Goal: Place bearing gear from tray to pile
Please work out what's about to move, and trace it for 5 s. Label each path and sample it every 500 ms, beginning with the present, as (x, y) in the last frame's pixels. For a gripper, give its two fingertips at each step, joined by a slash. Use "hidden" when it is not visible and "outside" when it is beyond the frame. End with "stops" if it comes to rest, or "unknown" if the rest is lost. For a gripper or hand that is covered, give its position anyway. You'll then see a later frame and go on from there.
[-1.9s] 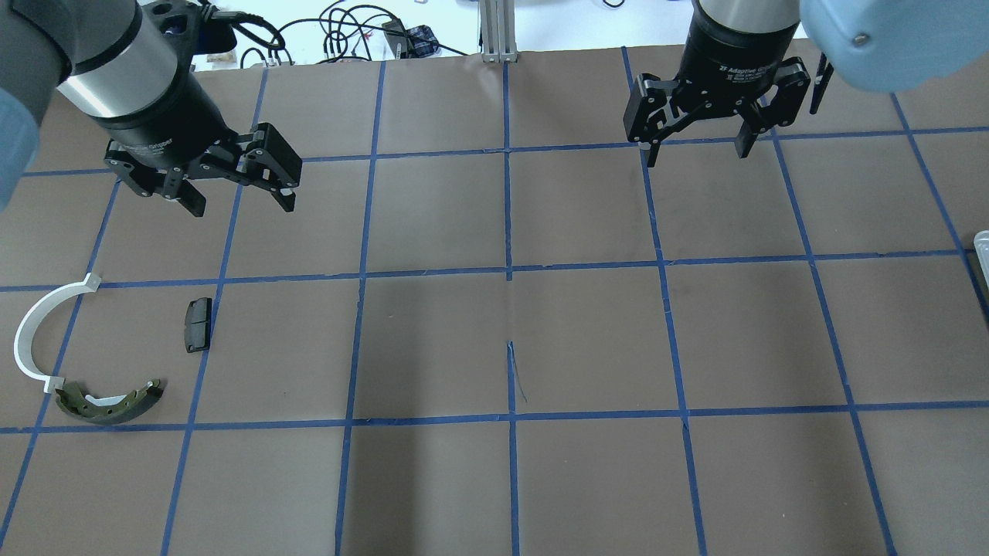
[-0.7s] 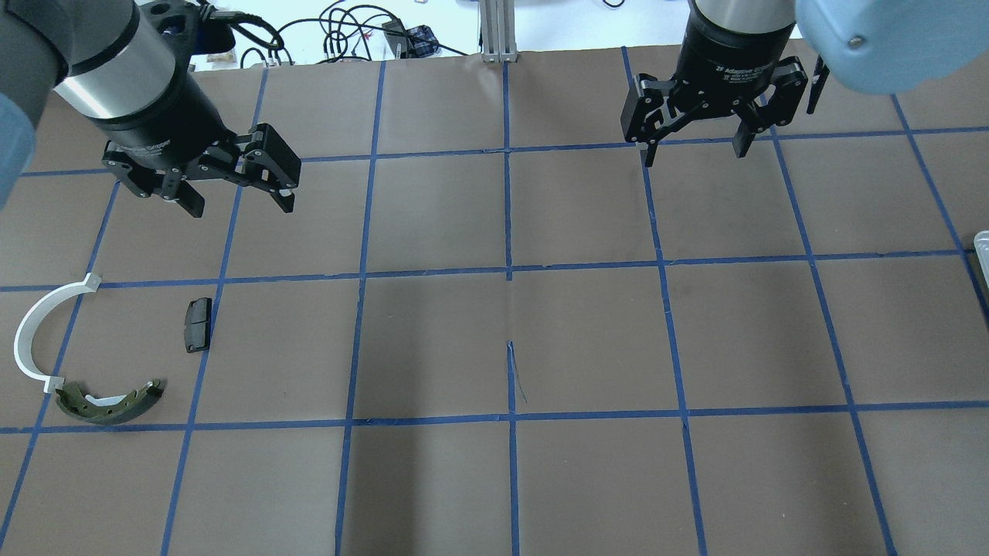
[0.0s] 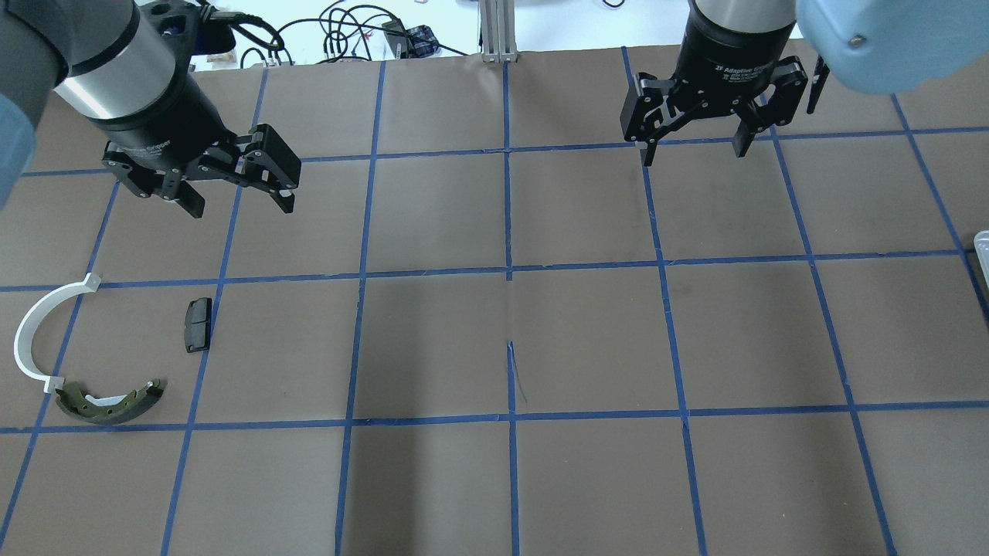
robot's right gripper: (649, 160)/(733, 152) (677, 148)/(764, 141) (897, 143)/outside outside outside outside outside outside outside outside outside

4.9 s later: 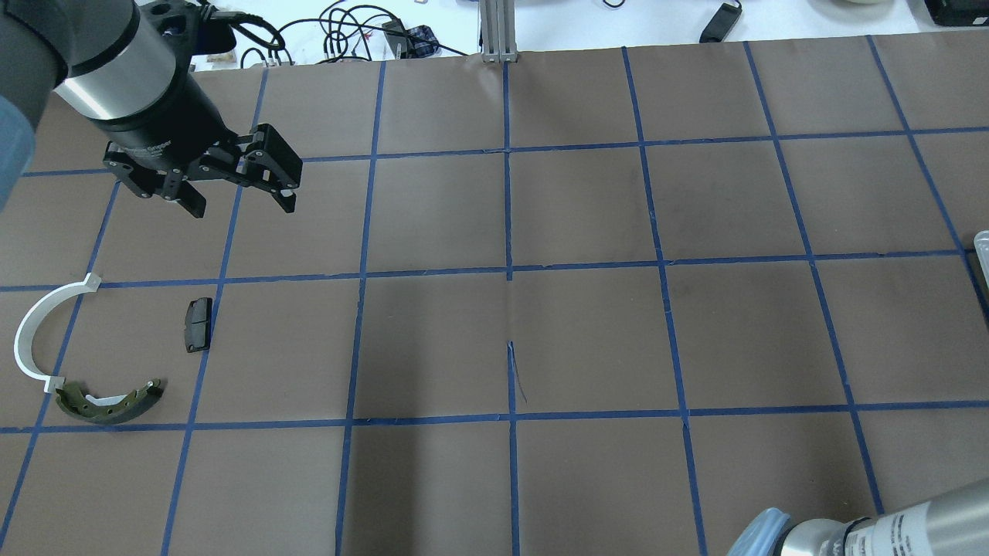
small black bearing gear: hidden (774, 216) (641, 223) (529, 251) (500, 265) stops
robot's left gripper: (206, 211)/(289, 206) (206, 211)/(289, 205) (203, 210)/(286, 205) (202, 210)/(286, 206) (203, 212)/(286, 207) (207, 221)/(290, 216) (244, 212)/(322, 200) (360, 210)/(428, 199) (435, 243)/(493, 232) (464, 266)/(517, 258) (474, 268)/(519, 261)
robot's right gripper: outside (857, 220)/(875, 227) (635, 215)/(647, 226) (510, 246)/(518, 257) (494, 258)/(502, 270) (497, 215)/(527, 254) (624, 157)/(675, 193) (874, 161)/(955, 177) outside outside outside

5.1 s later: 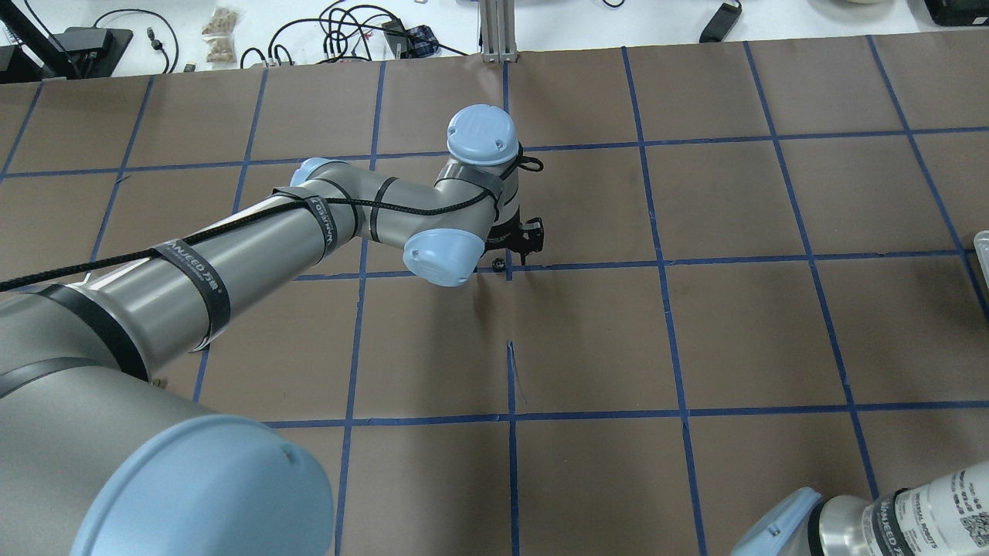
small black bearing gear: (499, 266) (499, 266) (484, 263) (368, 256) (258, 264) (154, 280) (127, 308) (130, 318) stops
robot's left gripper: (475, 267)/(519, 261) (489, 267)/(509, 264) (480, 266)/(493, 264) (365, 262)/(379, 262) (240, 251)/(254, 252) (144, 282)/(157, 283) (112, 311)/(128, 312) (94, 289)/(145, 292) (152, 226)/(214, 226) (219, 192)/(293, 184) (241, 189)/(324, 180)

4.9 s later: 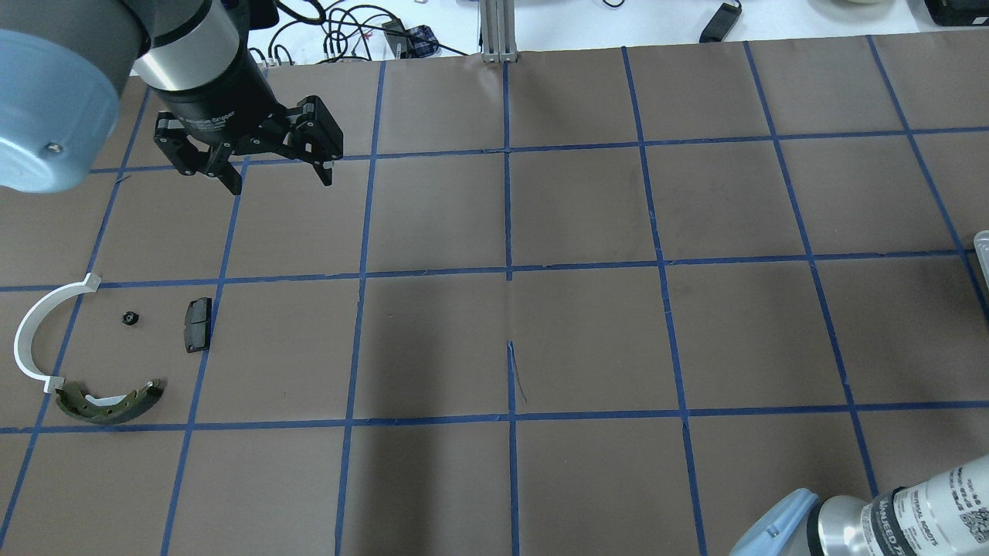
small black bearing gear: hidden hidden hidden (898, 246) (687, 244) (556, 254) (516, 264) stops
robot's left gripper: (242, 188)/(325, 179) (235, 206)/(319, 200) (211, 204)/(295, 195) (210, 206)/(293, 197) (209, 203)/(293, 194) (209, 206)/(292, 197) (207, 202)/(291, 192) (288, 200)/(359, 180) (402, 213)/(463, 193) (469, 243)/(522, 223) (484, 265)/(534, 248)
robot's right gripper: outside outside outside (892, 245)/(911, 250) (669, 236)/(683, 245) (533, 247)/(542, 258) (512, 247)/(526, 266) (586, 158)/(636, 194) (694, 158)/(778, 180) (692, 199)/(774, 190) (681, 181)/(761, 170)

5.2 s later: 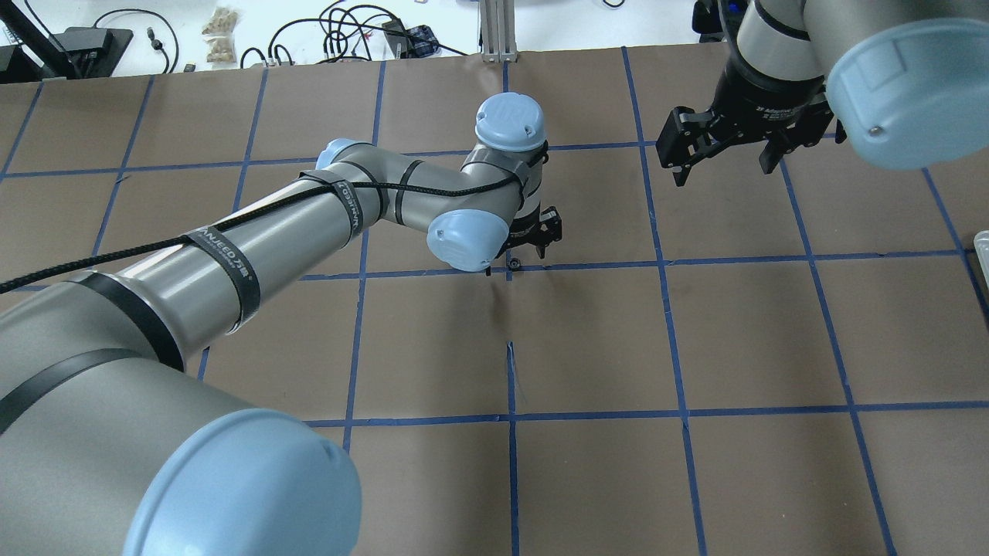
small black bearing gear: (515, 264) (515, 264) (487, 246) (443, 218) (336, 234) (229, 251) (178, 281) (158, 300) (153, 313) stops
robot's left gripper: (487, 270)/(536, 254) (502, 267)/(528, 259) (508, 260)/(520, 256) (437, 220)/(450, 218) (301, 207)/(314, 207) (211, 246)/(224, 247) (171, 282)/(183, 284) (146, 303)/(157, 305) (144, 313)/(155, 315) (138, 309)/(153, 313) (129, 297)/(156, 302)

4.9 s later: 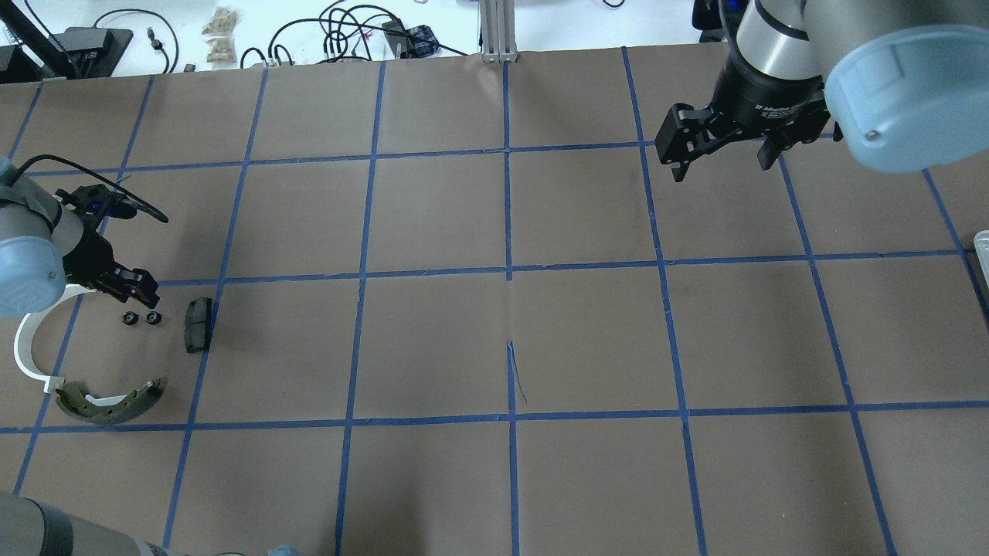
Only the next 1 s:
robot's left gripper: (128, 300)/(154, 305) (154, 232)/(207, 238) (221, 172)/(299, 170)

